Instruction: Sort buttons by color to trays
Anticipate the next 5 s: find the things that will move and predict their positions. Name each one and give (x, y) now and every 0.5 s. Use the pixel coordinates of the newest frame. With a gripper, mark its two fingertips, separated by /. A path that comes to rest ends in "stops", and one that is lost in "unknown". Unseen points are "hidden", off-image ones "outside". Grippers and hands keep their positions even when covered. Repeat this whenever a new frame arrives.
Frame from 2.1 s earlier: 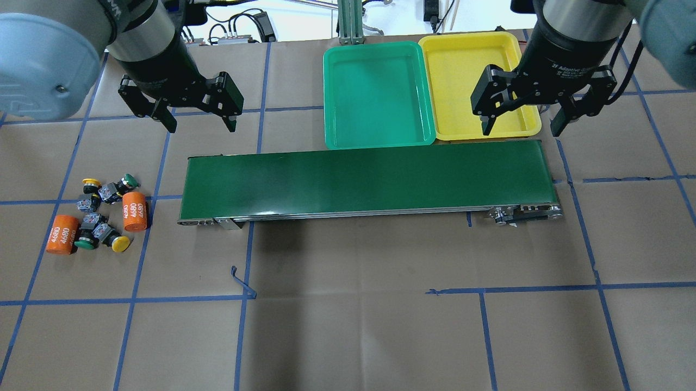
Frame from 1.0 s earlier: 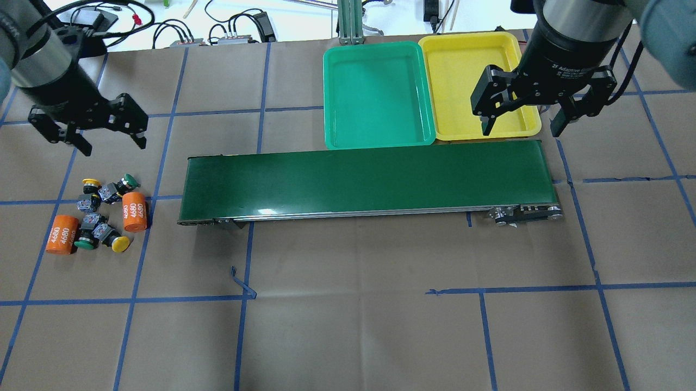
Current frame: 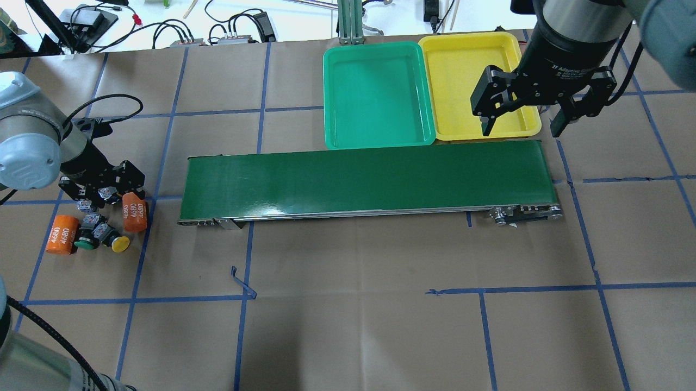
orange cylinder: (135, 212) (135, 212) (131, 198) (145, 179) (193, 163) (224, 168) (245, 175) (263, 177) (281, 177) (304, 181) (334, 179)
robot's left gripper: (106, 204)/(143, 196) (130, 217)/(155, 211) (130, 202)/(149, 199) (161, 169)/(178, 175) (208, 158)/(212, 175) (237, 167)/(234, 185) (241, 167)/(236, 188) (218, 147)/(213, 182) (143, 149)/(146, 183) (73, 180)/(88, 207) (41, 208)/(67, 223)
robot's right gripper: (487, 131)/(549, 133) (487, 131)/(549, 133) (487, 131)/(549, 133) (487, 131)/(549, 133) (484, 137)/(546, 137) (481, 166)/(531, 149) (488, 175)/(506, 138) (465, 173)/(464, 129) (452, 173)/(443, 129) (451, 180)/(442, 136) (452, 187)/(443, 144)

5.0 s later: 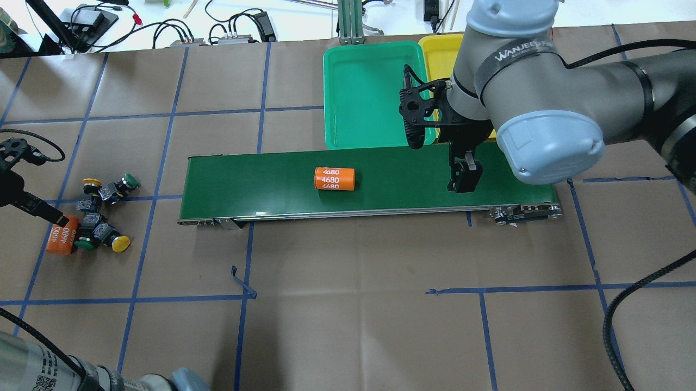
orange cylinder: (335, 179) (357, 177) (381, 176) (405, 175) (428, 174) (451, 173) (476, 171) (499, 170) (522, 169) (546, 167) (583, 178)
orange cylinder: (62, 234) (62, 234) (76, 209) (90, 183) (121, 161) (210, 159) (240, 168) (254, 181) (279, 184) (302, 184) (322, 180)
robot's left gripper: (41, 209)/(67, 223) (44, 228)/(75, 233) (55, 236)/(78, 239) (48, 215)/(63, 219) (124, 158)/(135, 169) (214, 155)/(217, 172) (244, 165)/(244, 182) (256, 174)/(256, 195) (230, 156)/(233, 189) (160, 163)/(165, 197) (110, 168)/(122, 197)

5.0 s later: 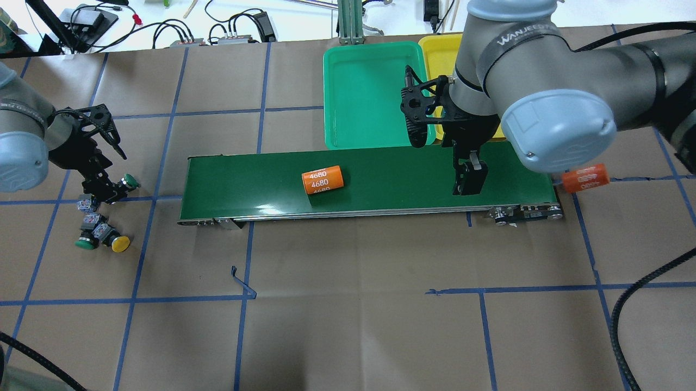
orange cylinder: (585, 178) (593, 186) (601, 194) (603, 201) (604, 206) (605, 208) (605, 209) (605, 209) (605, 209) hidden hidden
orange cylinder: (323, 180) (346, 179) (369, 177) (392, 176) (414, 176) (435, 175) (459, 174) (484, 173) (507, 172) (525, 171) (540, 170)
green push button: (117, 188) (117, 188) (117, 188) (127, 171) (162, 167) (218, 176) (245, 183) (266, 184) (289, 183) (307, 182) (322, 181)
robot's left gripper: (109, 169)/(121, 197) (101, 180)/(115, 205) (108, 187)/(120, 206) (113, 180)/(120, 191) (164, 158)/(167, 172) (222, 171)/(221, 187) (218, 167)/(216, 191) (156, 168)/(149, 202) (112, 203)/(96, 237) (114, 225)/(94, 259) (122, 228)/(104, 259)
robot's right gripper: (457, 191)/(447, 148) (457, 191)/(447, 148) (457, 191)/(447, 148) (457, 192)/(448, 149) (457, 192)/(447, 149) (457, 192)/(447, 149) (457, 195)/(447, 152) (456, 195)/(447, 152) (440, 193)/(434, 151) (398, 184)/(394, 144) (347, 184)/(349, 146)

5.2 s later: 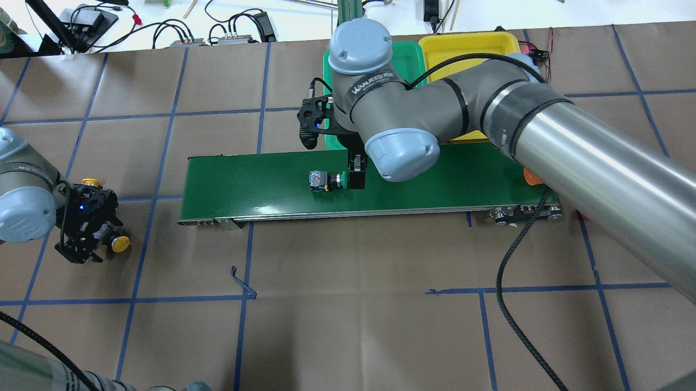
orange cylinder: (546, 169) hidden hidden hidden hidden hidden hidden (597, 175) hidden hidden hidden
green push button: (328, 180) (359, 180) (387, 179) (399, 165) (403, 144) (382, 104) (377, 110) (377, 110) hidden hidden hidden
yellow push button: (112, 237) (110, 226) (116, 211) (153, 192) (193, 178) (239, 184) (261, 182) (283, 182) (301, 181) (326, 180) (347, 179)
green push button: (89, 231) (89, 231) (89, 231) (89, 231) (89, 231) (89, 231) (89, 231) (89, 231) (89, 231) (85, 226) (109, 198)
robot's left gripper: (122, 229)/(107, 256) (116, 230)/(109, 246) (121, 205)/(119, 222) (166, 176)/(168, 191) (214, 175)/(215, 191) (203, 157)/(206, 187) (120, 162)/(136, 190) (74, 196)/(102, 208) (77, 220)/(103, 225) (84, 225)/(97, 228) (107, 186)/(119, 192)
robot's right gripper: (341, 191)/(343, 154) (369, 202)/(368, 166) (387, 199)/(387, 172) (406, 175)/(407, 158) (397, 133)/(397, 116) (381, 112)/(380, 96) (382, 103)/(379, 75) (385, 120)/(381, 82) (353, 158)/(355, 119) (334, 182)/(338, 145) (347, 195)/(347, 159)

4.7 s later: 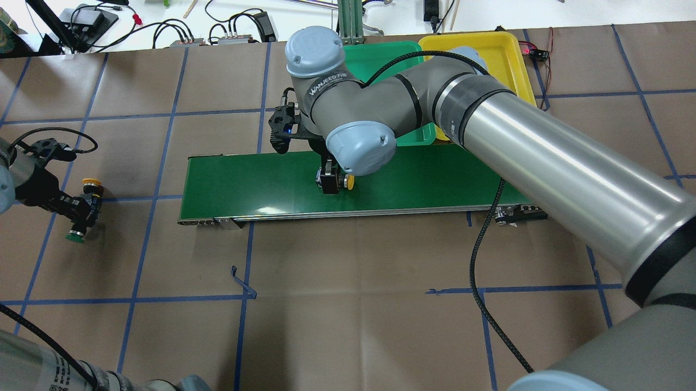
yellow push button: (336, 180) (354, 178) (376, 174) (422, 139) (462, 102) (481, 108) (484, 111) (484, 111) (484, 111) hidden (484, 111)
green push button: (83, 224) (123, 183) (199, 168) (229, 175) (251, 180) (275, 179) (298, 177) (319, 176) (343, 176) (363, 175) (387, 175)
yellow push button: (90, 194) (90, 194) (90, 194) (90, 194) (90, 194) (90, 194) (90, 194) (90, 194) (95, 190) (109, 178) (199, 177)
robot's left gripper: (83, 219)/(96, 221) (138, 170)/(148, 179) (216, 161)/(217, 175) (237, 168)/(235, 183) (218, 152)/(217, 184) (137, 148)/(150, 177) (75, 173)/(99, 190) (73, 192)/(102, 198) (86, 199)/(103, 201) (112, 179)/(124, 183) (194, 175)/(201, 185)
robot's right gripper: (335, 189)/(338, 153) (357, 195)/(356, 160) (378, 183)/(378, 165) (418, 151)/(416, 134) (466, 108)/(460, 92) (490, 107)/(483, 89) (490, 99)/(480, 65) (440, 117)/(436, 81) (389, 167)/(390, 129) (375, 187)/(375, 149) (391, 195)/(386, 159)

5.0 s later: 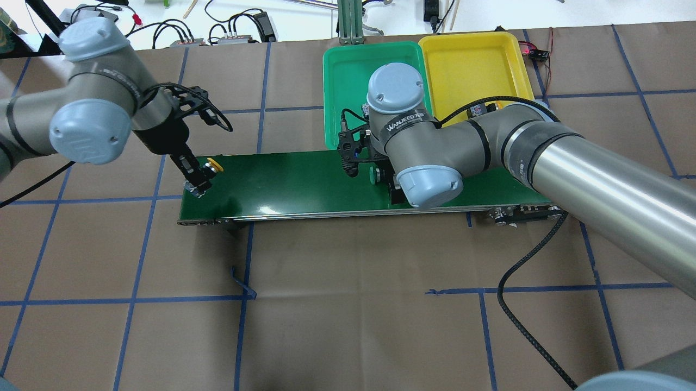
green push button: (388, 175) (410, 175) (413, 138) (415, 99) (409, 81) (389, 91) (388, 108) (388, 116) (388, 124) stops
yellow push button: (203, 177) (240, 172) (265, 175) (289, 180) (306, 181) (331, 180) (352, 179) (376, 178) (401, 177) (422, 177) (444, 176)
robot's left gripper: (197, 175)/(204, 186) (238, 170)/(238, 185) (264, 171)/(261, 194) (254, 151)/(261, 187) (226, 153)/(258, 180) (200, 152)/(249, 162) (179, 149)/(235, 150) (173, 146)/(230, 145) (176, 140)/(232, 139) (181, 132)/(236, 130) (180, 133)/(235, 130)
robot's right gripper: (393, 196)/(387, 160) (419, 195)/(414, 163) (431, 165)/(429, 149) (427, 106)/(424, 90) (405, 77)/(403, 62) (389, 102)/(388, 88) (392, 115)/(392, 91) (408, 115)/(407, 83) (424, 158)/(422, 122) (429, 182)/(424, 145) (449, 192)/(442, 158)

